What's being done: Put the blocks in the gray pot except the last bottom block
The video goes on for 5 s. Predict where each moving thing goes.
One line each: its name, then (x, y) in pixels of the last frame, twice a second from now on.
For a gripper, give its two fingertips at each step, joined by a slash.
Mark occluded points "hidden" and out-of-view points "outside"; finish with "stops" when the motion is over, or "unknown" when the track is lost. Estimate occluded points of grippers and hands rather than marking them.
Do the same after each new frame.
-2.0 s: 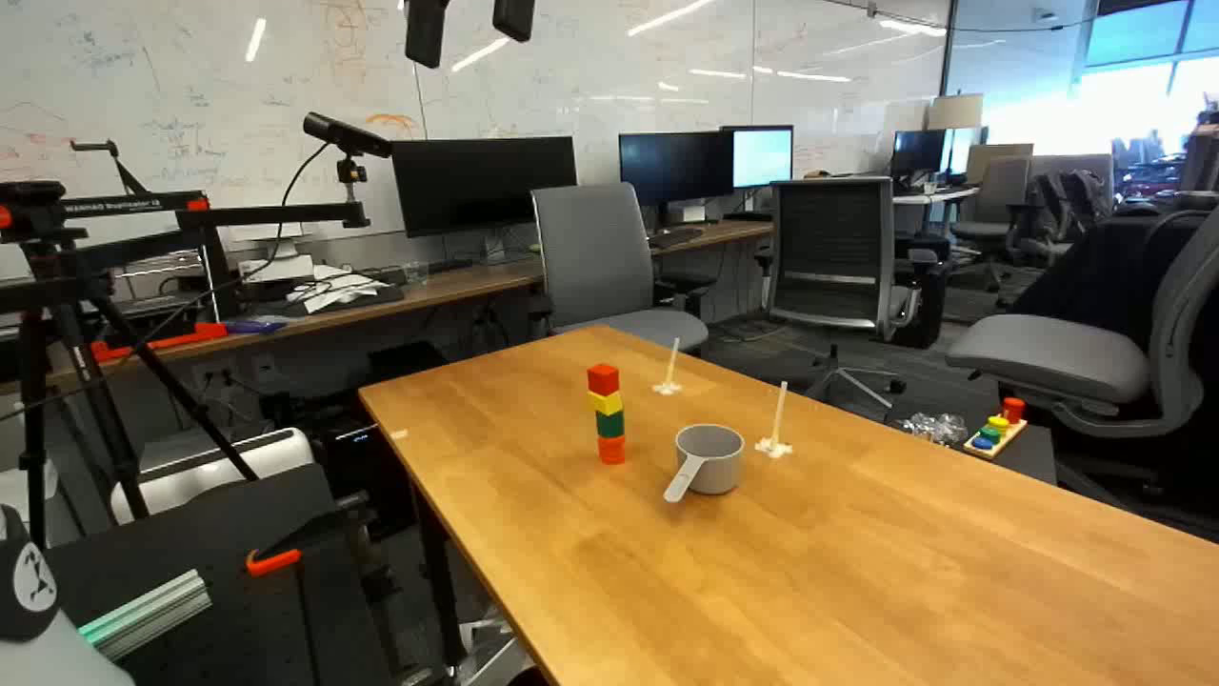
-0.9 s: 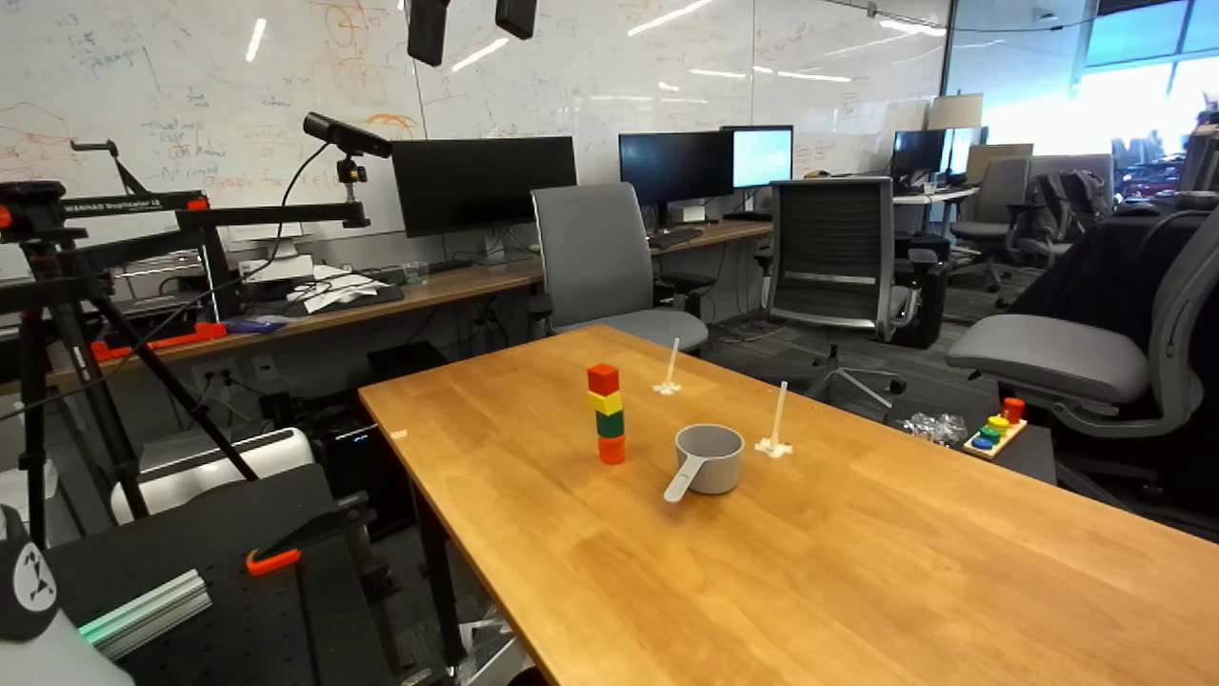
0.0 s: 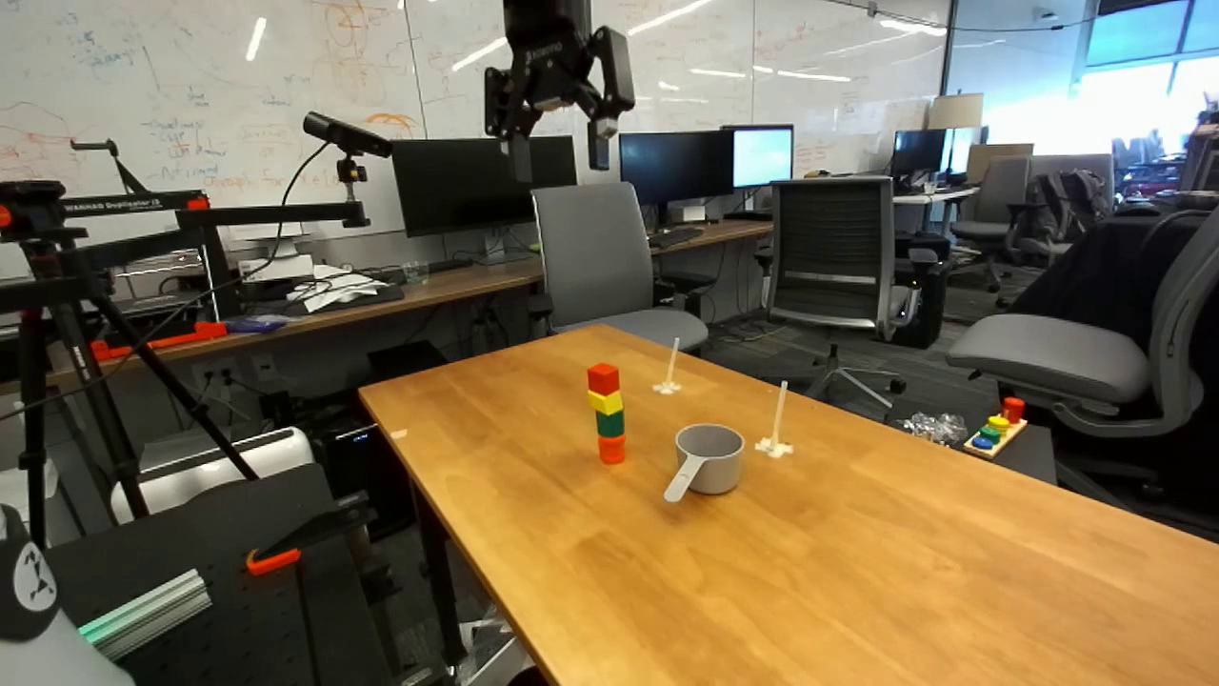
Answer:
gripper: (600, 169)/(527, 183) (591, 227)/(527, 237) (590, 236)/(524, 244) (597, 252)/(540, 258) (603, 272)/(554, 275) (607, 301)/(560, 299) (609, 302)/(562, 300) (606, 319)/(564, 315) (621, 329)/(581, 325) (627, 340)/(588, 335) (625, 350)/(586, 345)

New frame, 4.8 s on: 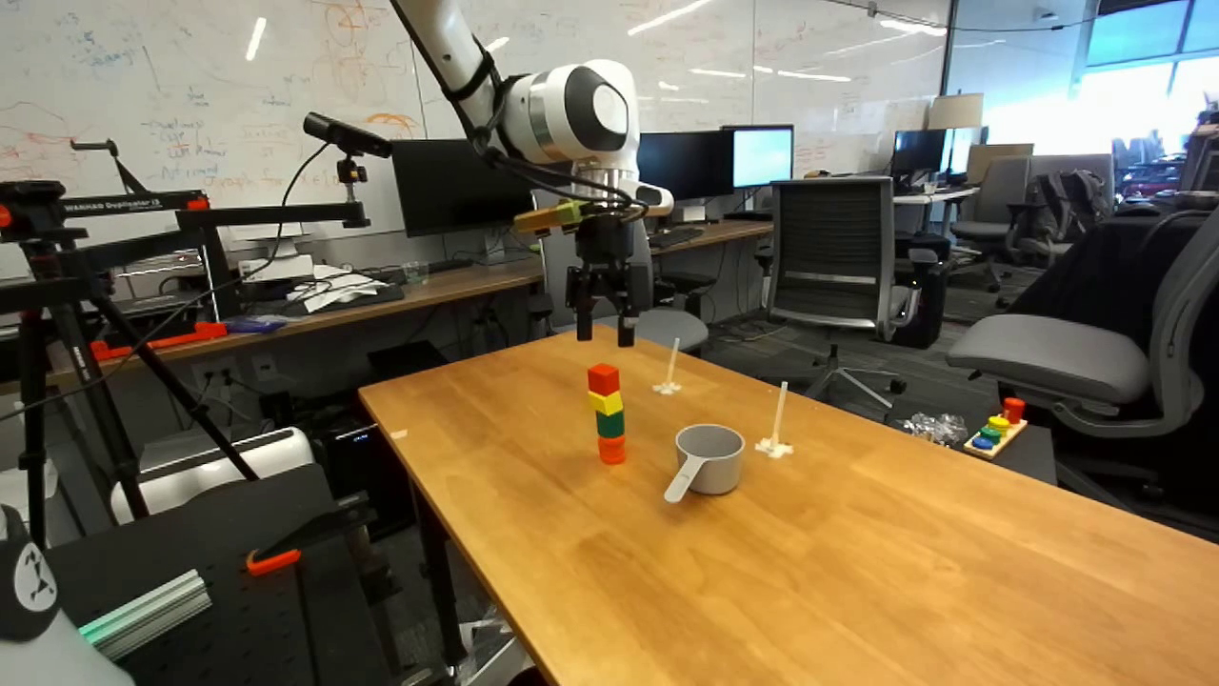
red cube block: (604, 379) (604, 379) (604, 379) (604, 379) (604, 379) (604, 379) (607, 378) (617, 376) (628, 373) (647, 367) (670, 372)
gripper: (626, 346)/(587, 341) (625, 354)/(587, 349) (625, 361)/(587, 356) (624, 368)/(586, 362) (624, 373)/(586, 367) (625, 375)/(587, 369) (619, 384)/(594, 380) (620, 385)/(604, 382) (628, 381)/(612, 378) (650, 363)/(633, 361) (676, 374)/(659, 371)

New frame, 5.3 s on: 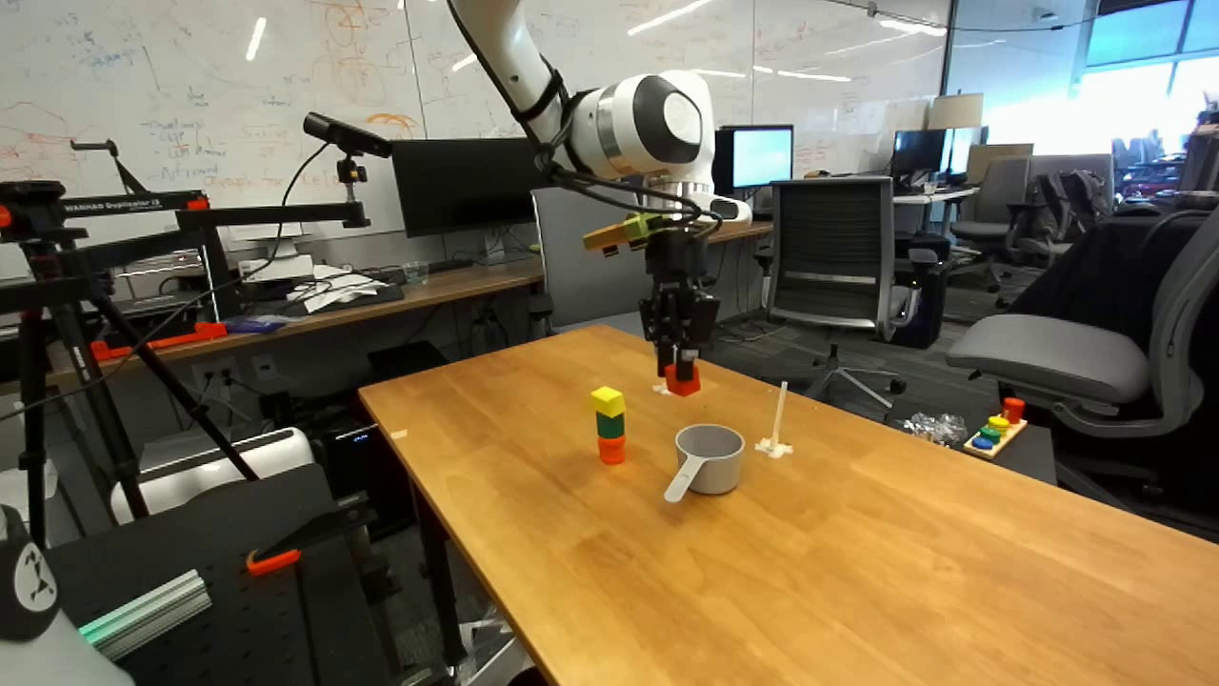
red cube block: (682, 379) (691, 386) (710, 454) stops
gripper: (686, 380)/(669, 377) (694, 387)/(677, 384) (702, 391)/(676, 387) (710, 380)/(670, 374) (666, 352)/(629, 349) (645, 353)/(609, 350) (639, 373)/(602, 370) (643, 392)/(604, 388) (644, 391)/(605, 387) (642, 383)/(604, 379) (635, 381)/(597, 377)

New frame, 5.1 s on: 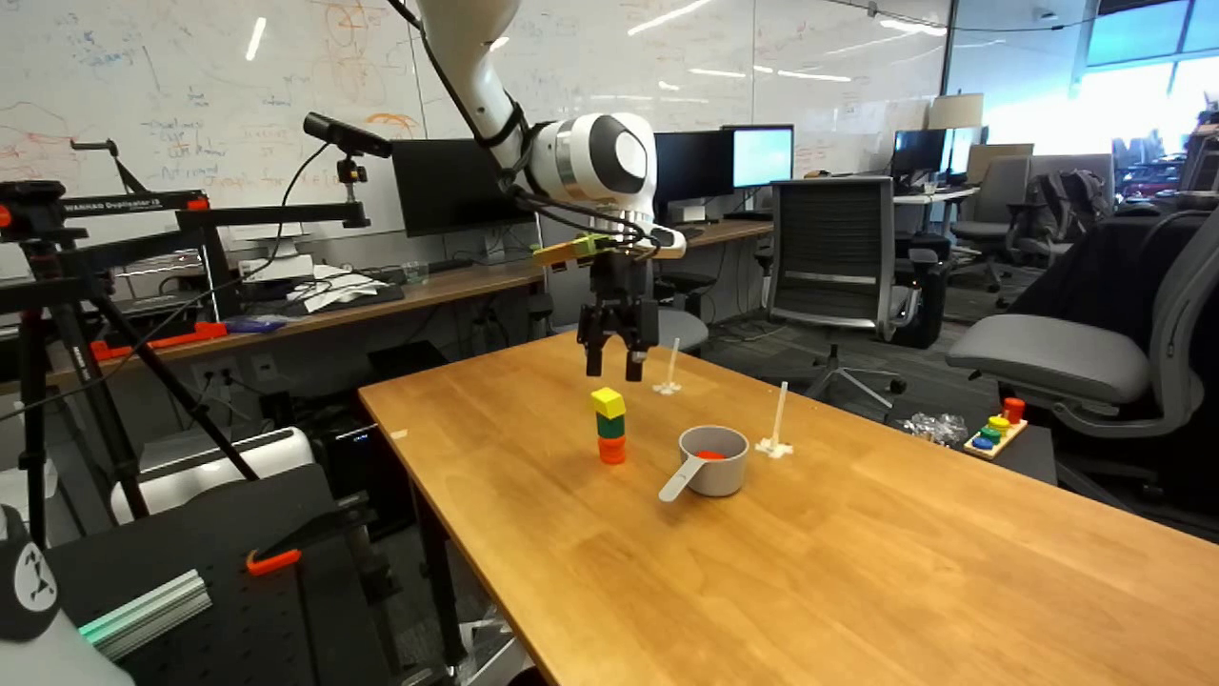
yellow cube block: (608, 402) (608, 402) (608, 402) (608, 402) (623, 393) (637, 385) (655, 379) (680, 382) (707, 419) (723, 454) (724, 455)
gripper: (634, 381)/(596, 377) (632, 387)/(595, 383) (630, 397)/(592, 392) (625, 405)/(594, 400) (621, 407)/(604, 404) (630, 403)/(613, 401) (664, 379)/(647, 377) (687, 389)/(669, 386) (714, 385)/(695, 382) (726, 380)/(686, 374) (669, 321)/(632, 321)

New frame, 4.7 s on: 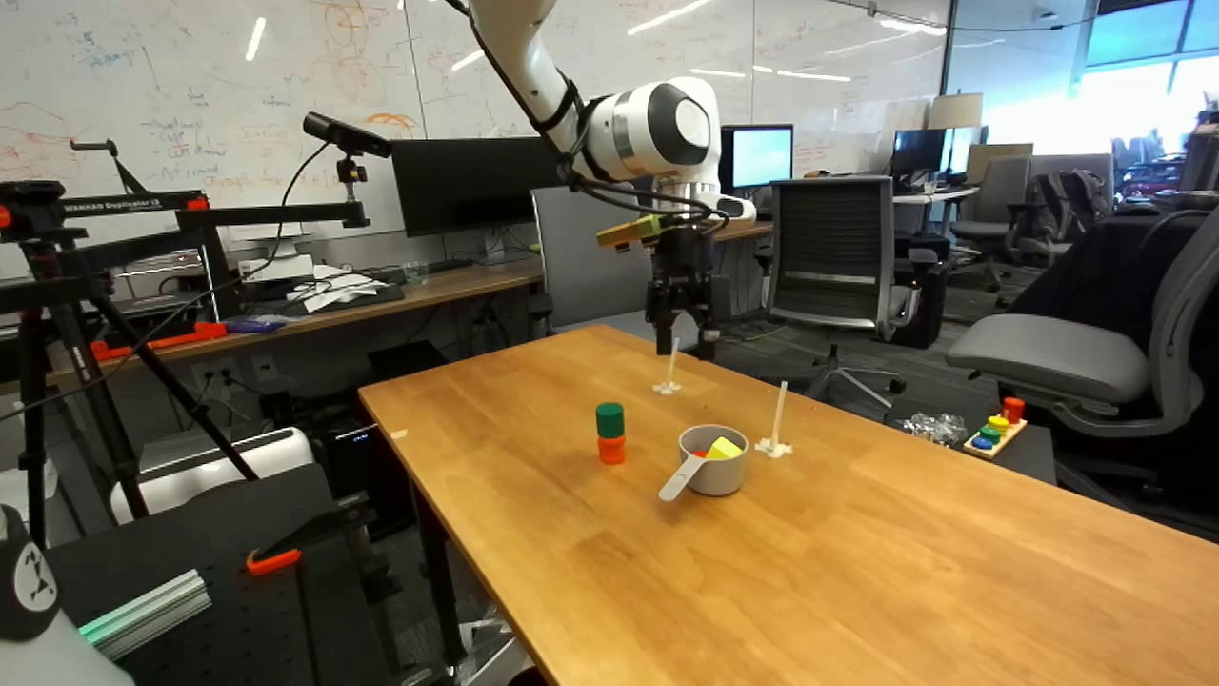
gripper: (708, 361)/(669, 357) (666, 317)/(629, 318) (652, 340)/(615, 339) (640, 357)/(600, 354) (630, 381)/(590, 377) (628, 394)/(581, 390) (634, 396)/(578, 392) (634, 398)/(573, 395) (644, 403)/(581, 404) (640, 411)/(579, 413) (633, 419)/(586, 419)

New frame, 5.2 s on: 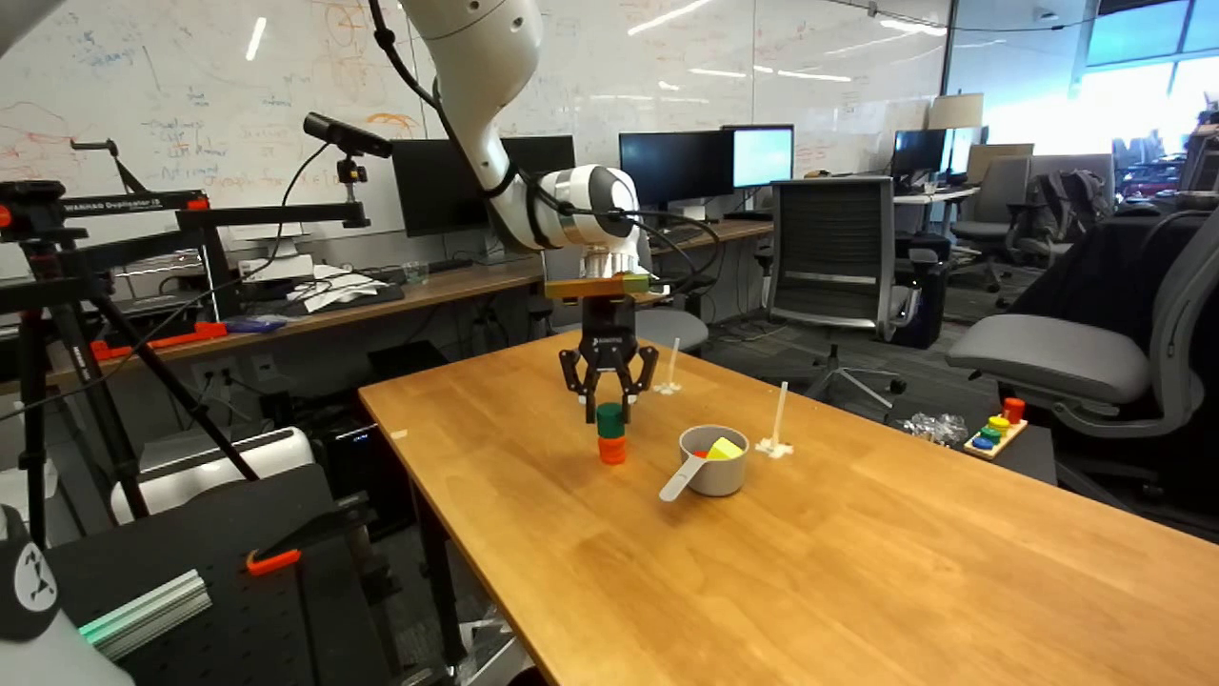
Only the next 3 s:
green cylinder block: (609, 421) (627, 408) (648, 396) (692, 395) (710, 403) (706, 419) (703, 433)
gripper: (627, 422)/(593, 423) (627, 423)/(599, 424) (662, 396)/(634, 397) (706, 388)/(678, 388) (730, 410)/(702, 409) (729, 412)/(696, 410) (739, 403)/(681, 400)

